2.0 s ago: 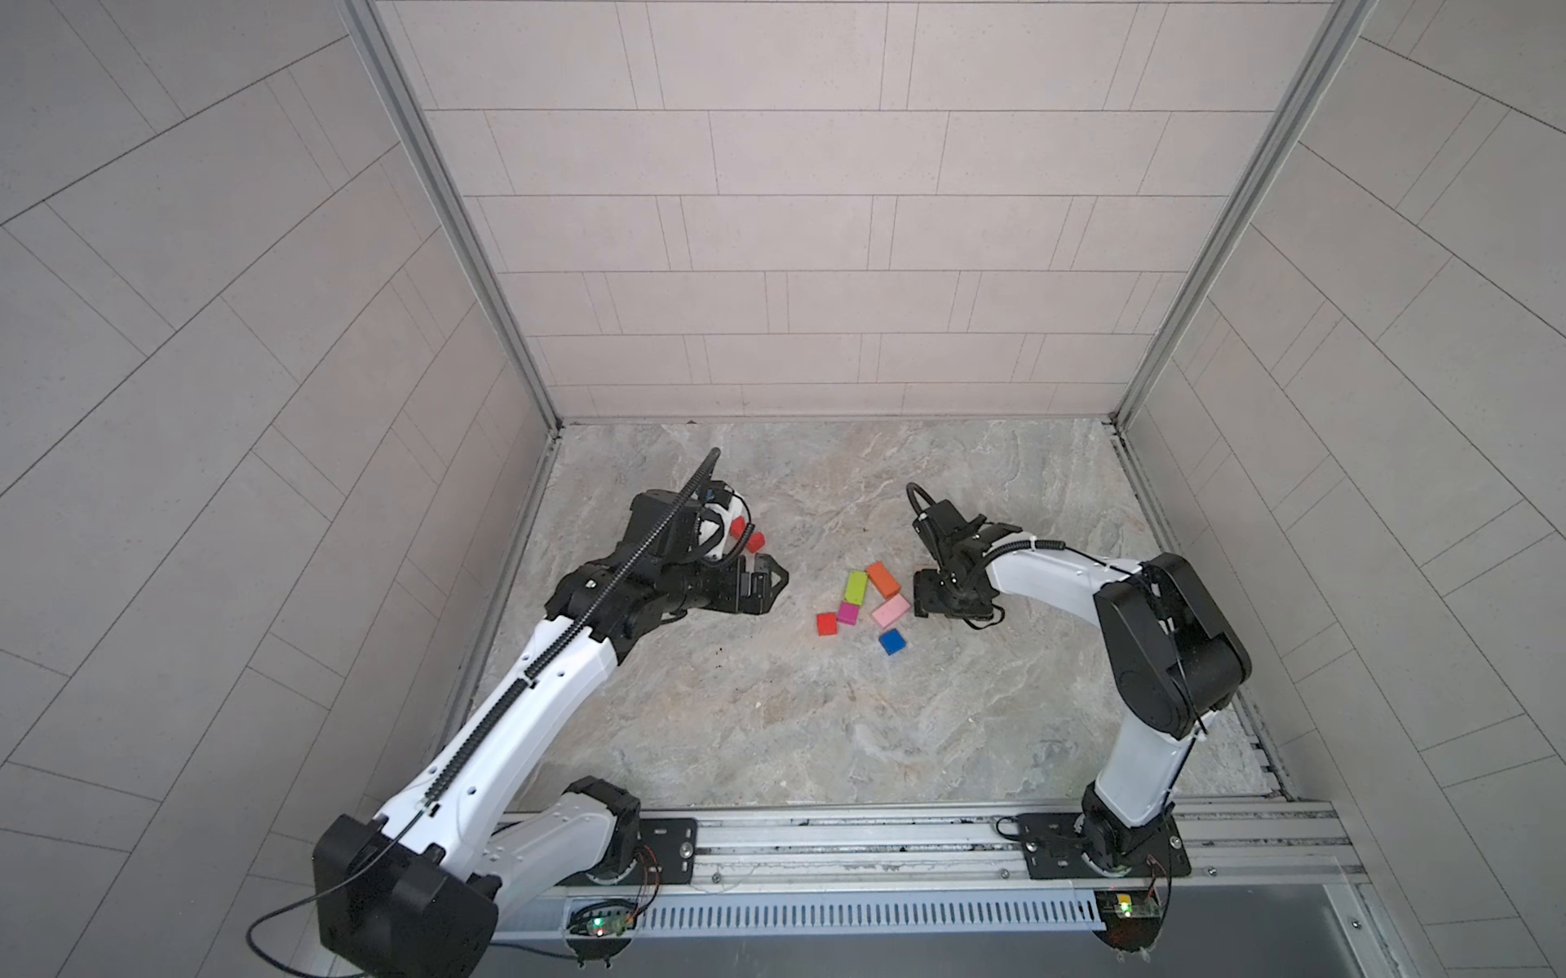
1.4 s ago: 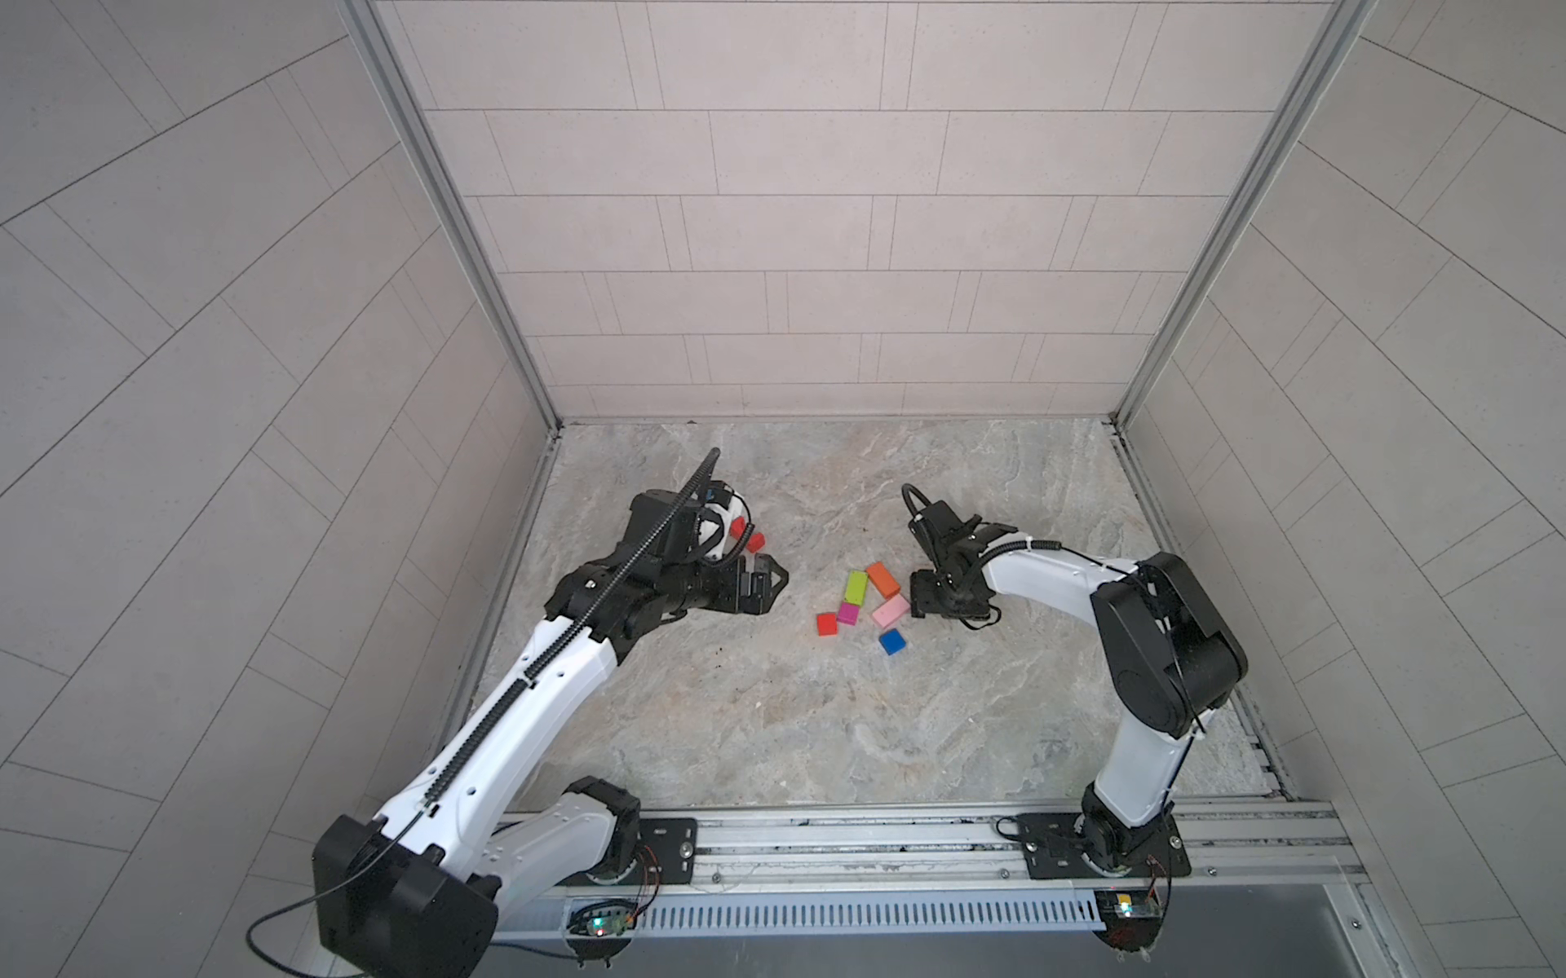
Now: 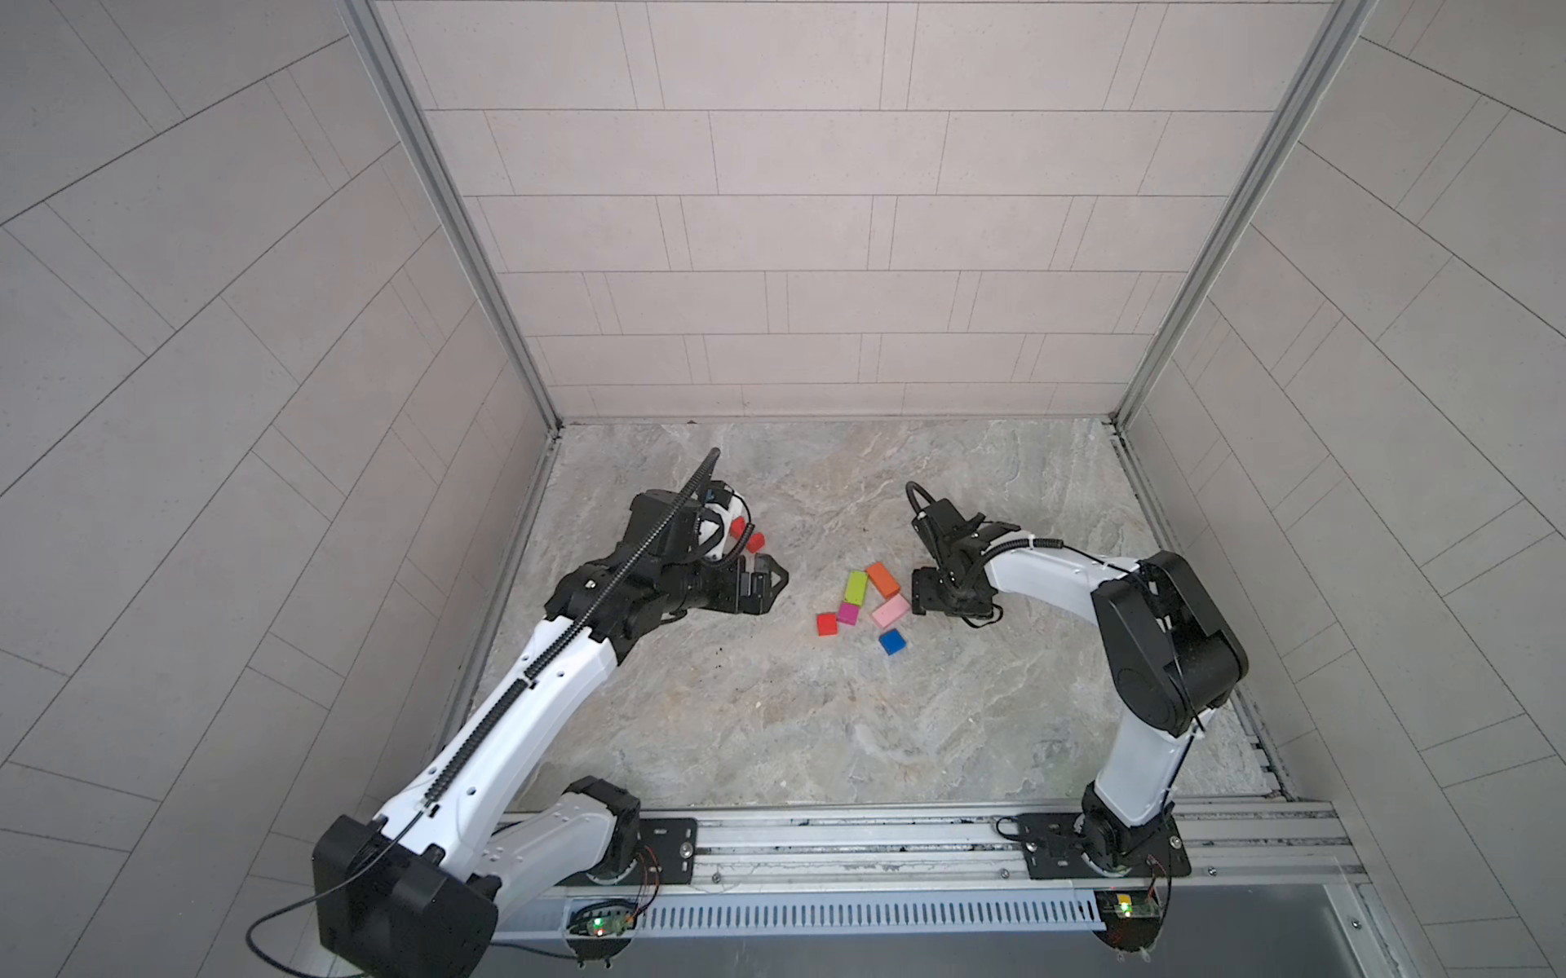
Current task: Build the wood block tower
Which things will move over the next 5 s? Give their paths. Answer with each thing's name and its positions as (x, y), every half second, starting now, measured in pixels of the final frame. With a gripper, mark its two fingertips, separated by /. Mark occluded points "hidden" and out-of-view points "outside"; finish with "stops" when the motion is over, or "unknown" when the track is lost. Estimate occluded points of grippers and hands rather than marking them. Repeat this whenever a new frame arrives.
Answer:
left gripper: (790, 572)/(788, 584) (790, 572)/(788, 584) (790, 572)/(788, 584) (791, 574)/(788, 586) (792, 584)/(791, 596) (796, 589)/(796, 602) (812, 575)/(810, 591) (841, 577)/(847, 590) (840, 587)/(861, 596) stops
right gripper: (915, 577)/(915, 614) (912, 577)/(913, 614) (910, 577)/(912, 614) (907, 576)/(910, 612) (902, 571)/(907, 605) (900, 570)/(908, 601) (913, 582)/(924, 614) (918, 593)/(935, 623) (932, 600)/(951, 632) stops

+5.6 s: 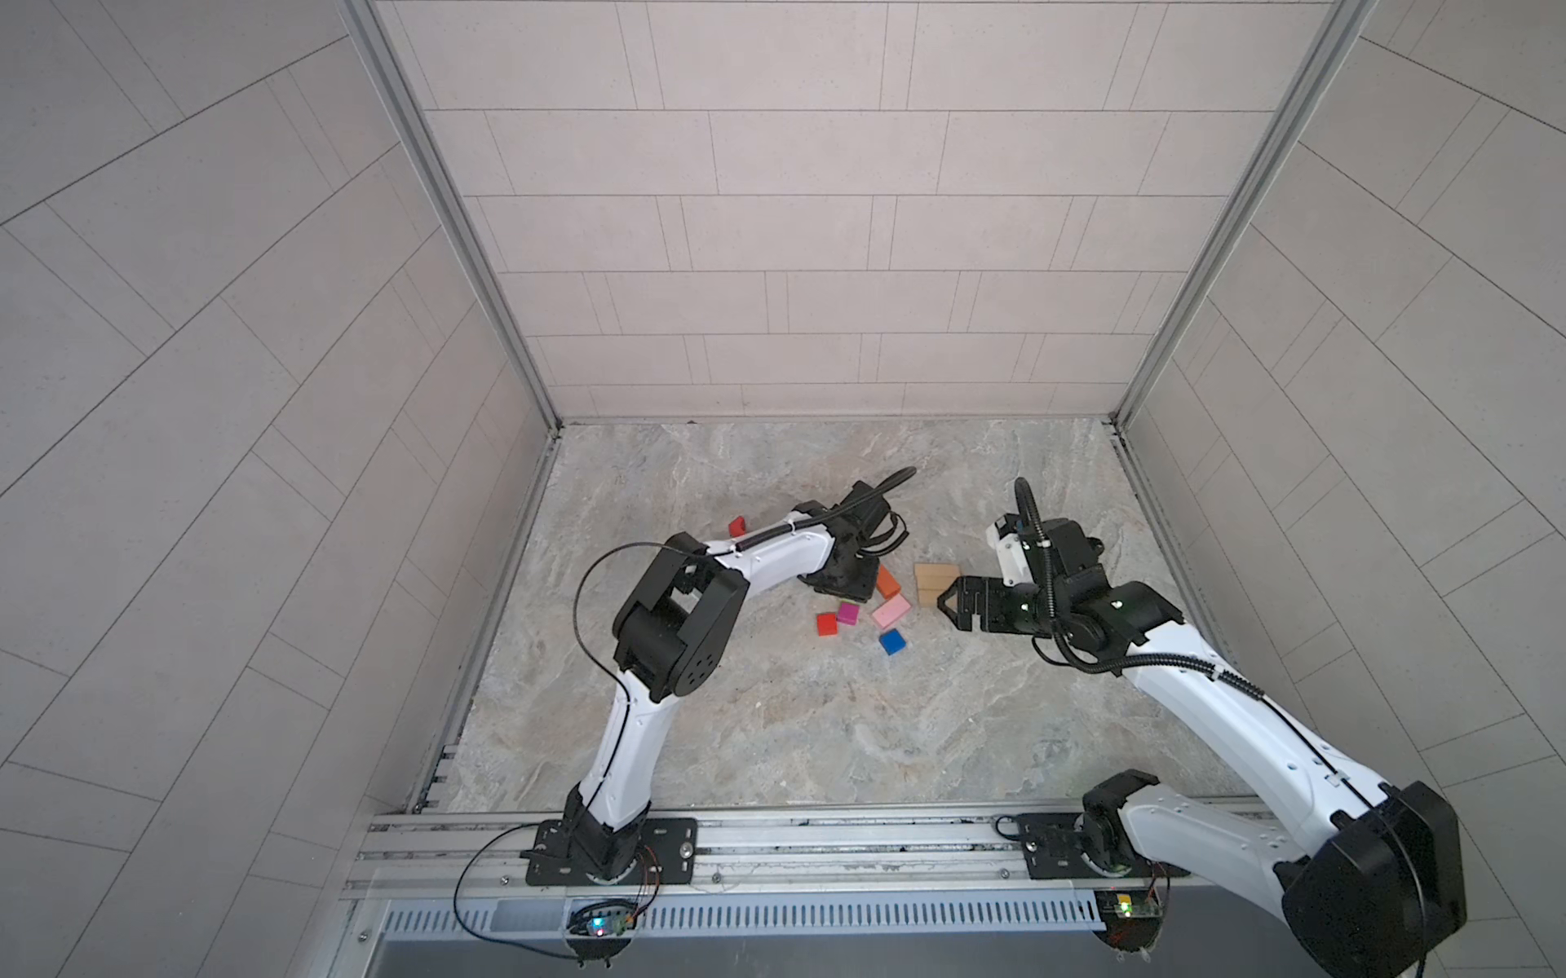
lime green block: (854, 587) (857, 588) hidden (918, 560) (923, 564) (933, 573) stops
left gripper: (842, 589)/(869, 597) (847, 589)/(872, 595) (862, 578)/(884, 585) (896, 558)/(911, 571) (920, 553)/(932, 568) (928, 559)/(940, 573) (927, 566)/(942, 577) (924, 573)/(942, 580) stops
right gripper: (937, 597)/(954, 628) (942, 597)/(959, 627) (951, 594)/(968, 622) (959, 594)/(978, 622) stops

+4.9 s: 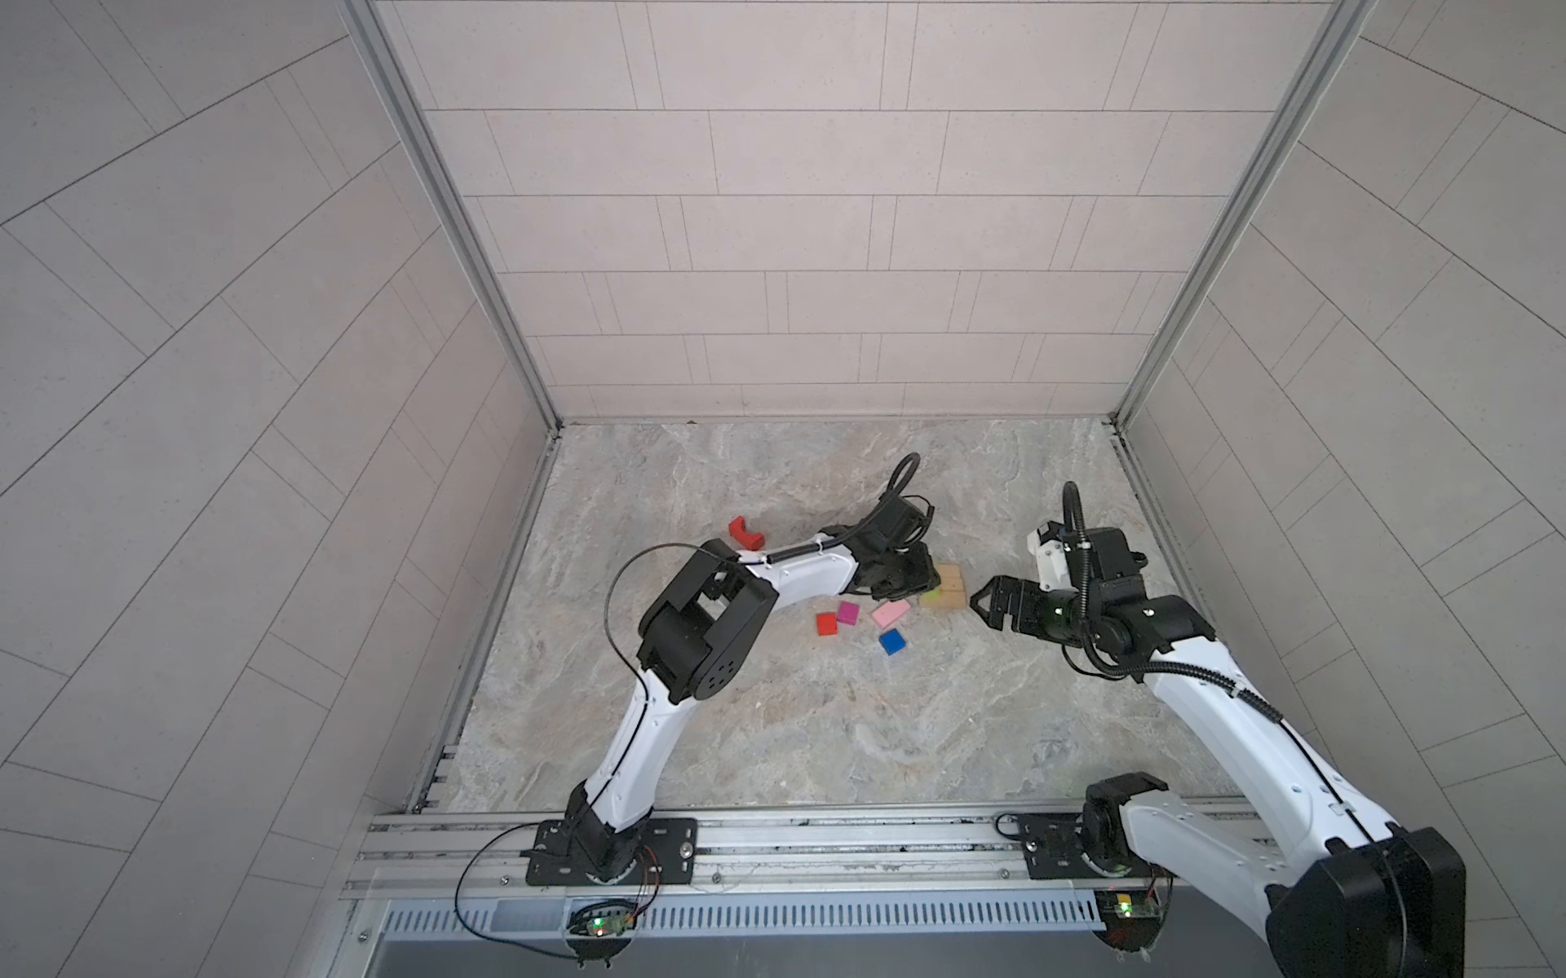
left gripper: (923, 579)/(942, 584) (920, 579)/(942, 584) (920, 576)/(944, 581) (902, 571)/(922, 578) (871, 565)/(884, 576) (835, 559)/(842, 573) (778, 553)/(781, 568) (775, 563)/(774, 575) stops
right gripper: (969, 599)/(988, 628) (969, 599)/(988, 628) (969, 599)/(988, 628) (953, 602)/(971, 630) (925, 607)/(941, 633) (899, 611)/(913, 635) (881, 609)/(893, 631) (874, 607)/(892, 628) stops

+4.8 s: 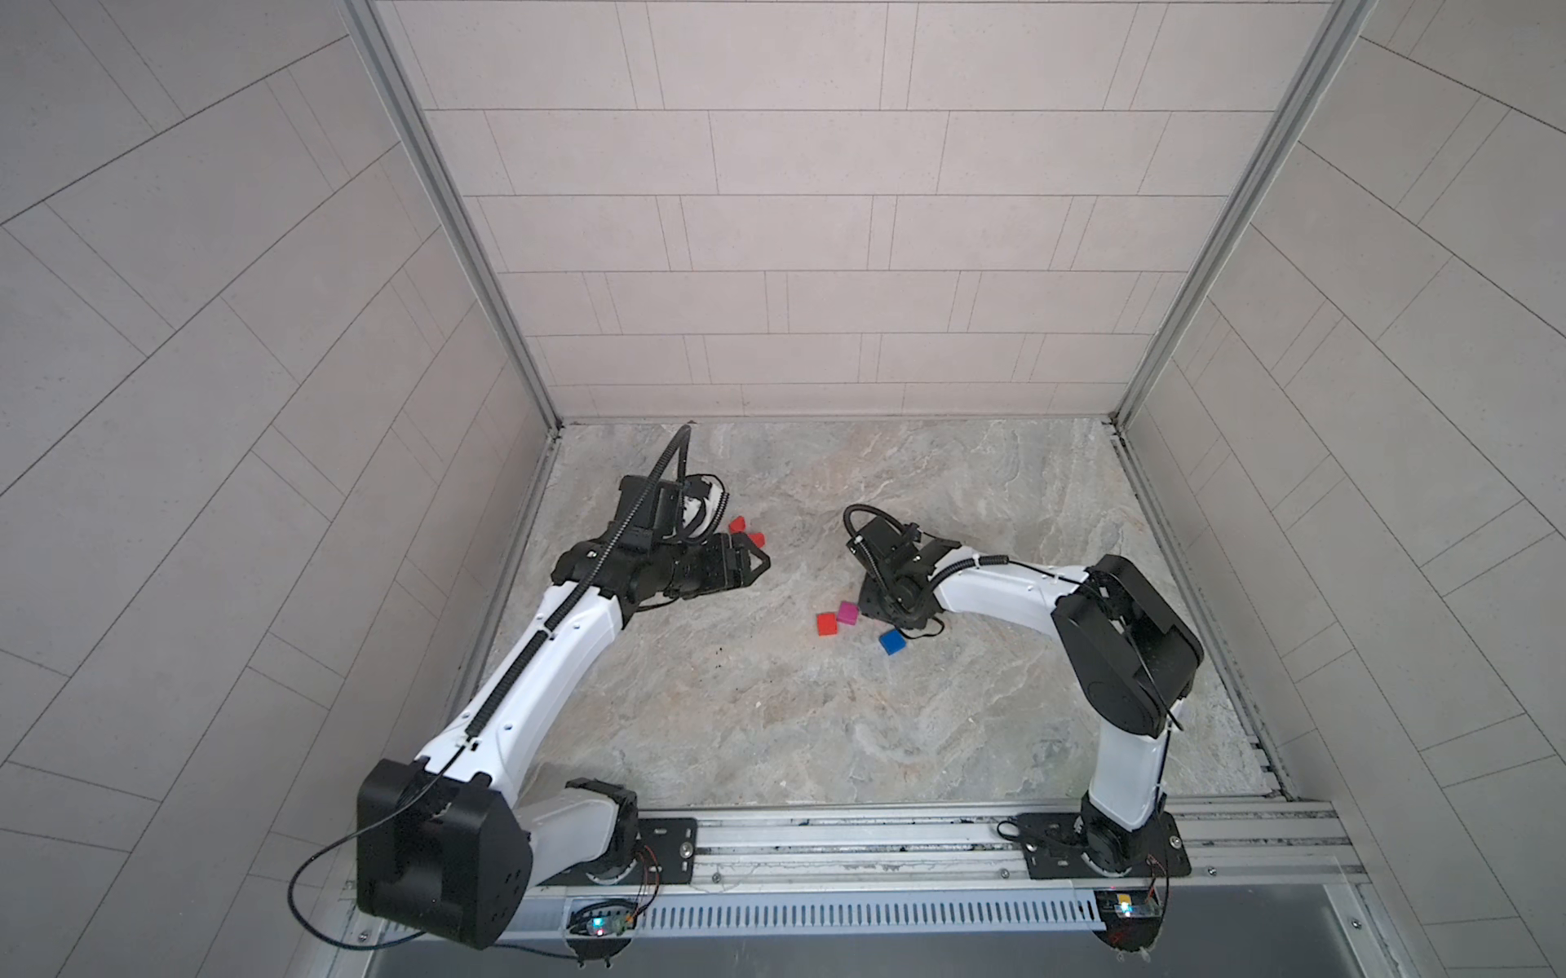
left gripper: (768, 557)/(768, 570) (770, 558)/(769, 570) (772, 559)/(770, 570) (775, 560)/(774, 570) (795, 563)/(793, 574) (826, 571)/(826, 582) (842, 575)/(842, 584) stops
right gripper: (871, 601)/(891, 623) (871, 598)/(890, 620) (871, 595)/(889, 617) (893, 582)/(912, 601) (933, 575)/(952, 589) (954, 578)/(974, 588) stops

